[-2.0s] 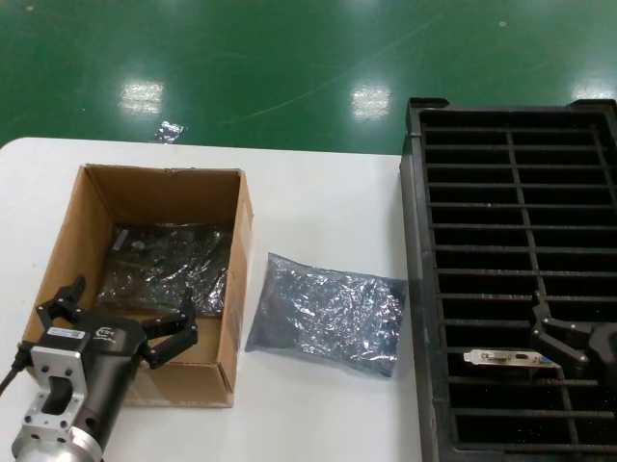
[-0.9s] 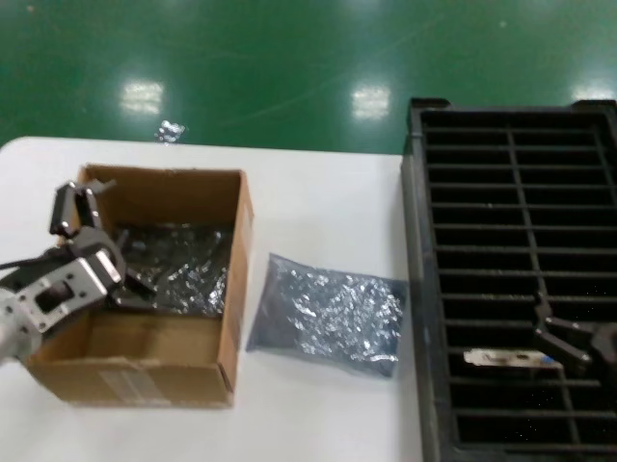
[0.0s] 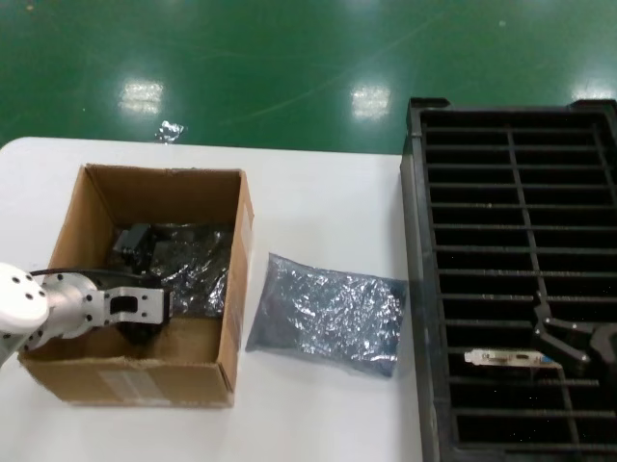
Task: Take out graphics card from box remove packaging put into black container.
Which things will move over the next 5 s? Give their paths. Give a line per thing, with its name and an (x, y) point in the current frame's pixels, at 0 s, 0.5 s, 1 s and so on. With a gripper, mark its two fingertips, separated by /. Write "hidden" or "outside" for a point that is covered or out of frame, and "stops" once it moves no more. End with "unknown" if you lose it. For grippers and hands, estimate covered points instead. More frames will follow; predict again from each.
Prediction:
translucent antistatic bag: (165, 269) (168, 267) (169, 259) (166, 248) (164, 237) (152, 175) (169, 185) (189, 223) stops
graphics card with silver bracket: (156, 264) (159, 261) (159, 255) (156, 246) (152, 237) (133, 181) (141, 190) (158, 227) stops
robot's left gripper: (162, 232)/(165, 312) (166, 221)/(167, 292) (165, 226)/(164, 277) (165, 235)/(165, 254) (159, 213)/(159, 220) (123, 151)/(124, 156) (147, 171)/(147, 177) (176, 204)/(176, 209) stops
robot's right gripper: (542, 291)/outside (542, 291)/outside (542, 291)/outside (542, 291)/outside (542, 291)/outside (542, 291)/outside (542, 291)/outside (542, 289)/outside (500, 246)/(604, 236) (456, 218)/(553, 198) (400, 208)/(466, 182)

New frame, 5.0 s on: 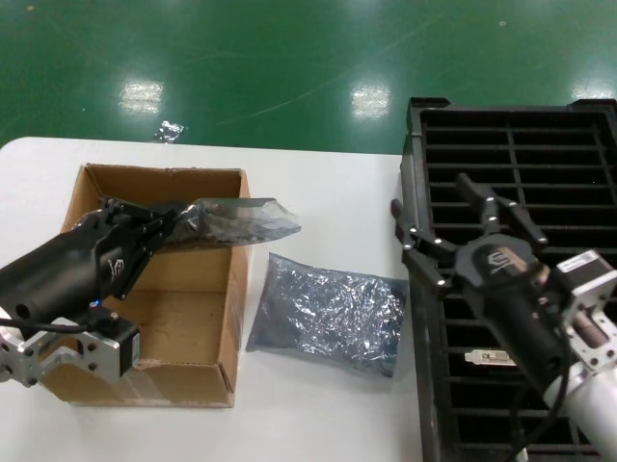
robot's right gripper: (400, 208)/(466, 182) (346, 214)/(372, 199) (305, 233)/(310, 228) (278, 201)/(282, 198) (265, 223)/(269, 219) (254, 210)/(257, 205) (246, 229)/(247, 225) (238, 229)/(240, 224) (240, 238)/(241, 233) (238, 235)/(241, 227) (233, 240)/(241, 218)

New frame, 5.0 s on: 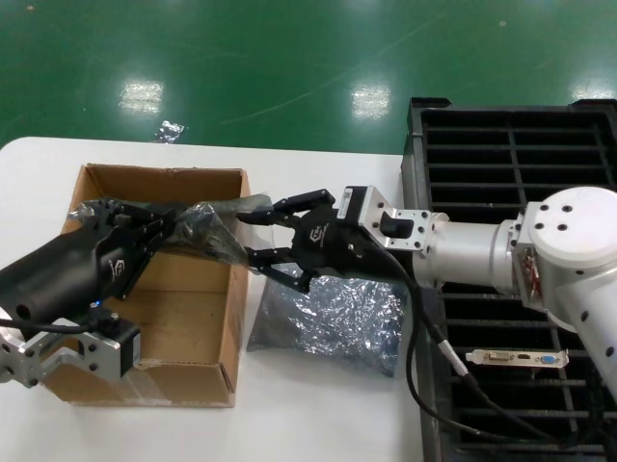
translucent antistatic bag: (180, 226) (178, 225) (181, 227) (179, 226) (176, 227) (174, 229) (174, 225) (175, 219) (200, 220) (225, 221) (232, 219)
graphics card with silver bracket: (157, 226) (156, 224) (158, 227) (156, 226) (155, 224) (154, 222) (154, 219) (175, 220) (259, 222) (342, 223) (456, 224)
robot's right gripper: (233, 240)/(241, 218) (223, 237)/(229, 222) (228, 243)/(230, 238) (223, 236)/(226, 231) (212, 244)/(222, 223) (199, 257)/(214, 229) (204, 238)/(213, 224) (219, 229)/(225, 218) (290, 232)/(297, 221) (379, 226)/(387, 214) (501, 239)/(511, 228)

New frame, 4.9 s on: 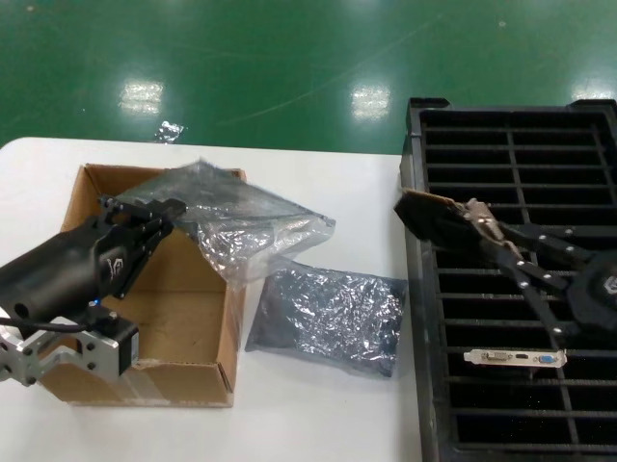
graphics card with silver bracket: (453, 225) (472, 215) (474, 214) (478, 254) (506, 300) (516, 318) (522, 332) (524, 336) (522, 328) (523, 326) (535, 333)
robot's right gripper: (493, 238)/(503, 226) (512, 226)/(523, 216) (512, 226)/(522, 216) (498, 253)/(505, 240) (517, 297)/(519, 282) (543, 322)/(543, 307) (539, 332)/(538, 317) (539, 332)/(538, 317) (538, 321)/(537, 308) (548, 330)/(547, 317) (560, 342)/(559, 328)

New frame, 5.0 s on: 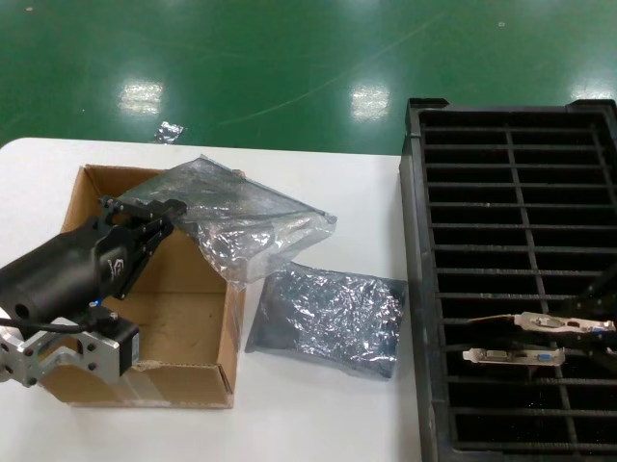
translucent antistatic bag: (233, 218) (233, 218) (233, 218) (233, 218) (233, 218) (233, 218) (233, 218) (233, 218) (233, 218) (241, 223) (280, 248)
graphics card with silver bracket: (535, 333) (528, 339) (521, 331) (515, 325) (513, 325) (512, 324) (509, 325) (506, 327) (502, 331) stops
robot's right gripper: (560, 342)/(559, 328) (550, 340)/(550, 326) (534, 327)/(534, 313) (544, 320)/(545, 306) (537, 319)/(536, 305) (541, 318)/(540, 305) (533, 317)/(533, 304) (518, 319)/(518, 305) (523, 312)/(524, 284) (530, 281)/(567, 221) (612, 250)/outside

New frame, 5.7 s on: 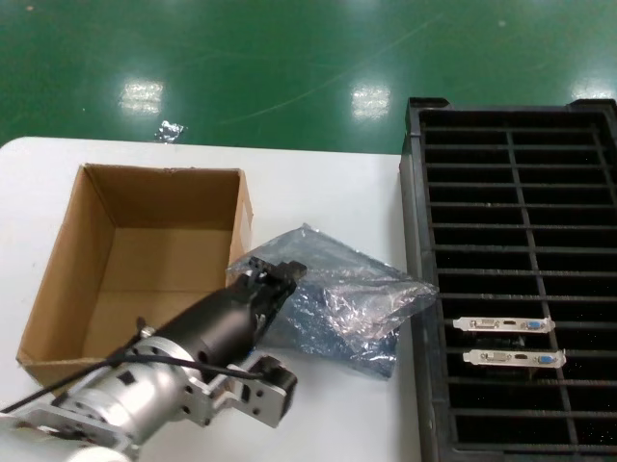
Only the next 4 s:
translucent antistatic bag: (335, 283) (319, 266) (321, 287) (325, 291) stops
robot's left gripper: (293, 265)/(292, 270) (300, 262)/(299, 267) (285, 250)/(282, 266) (196, 159)/(202, 202) (206, 155)/(235, 236) (188, 162)/(252, 249) (157, 183)/(245, 252) (116, 221)/(218, 261) (81, 271)/(185, 283)
robot's right gripper: outside outside outside outside outside (600, 256)/outside (583, 263)/outside (565, 276)/outside (549, 292)/outside

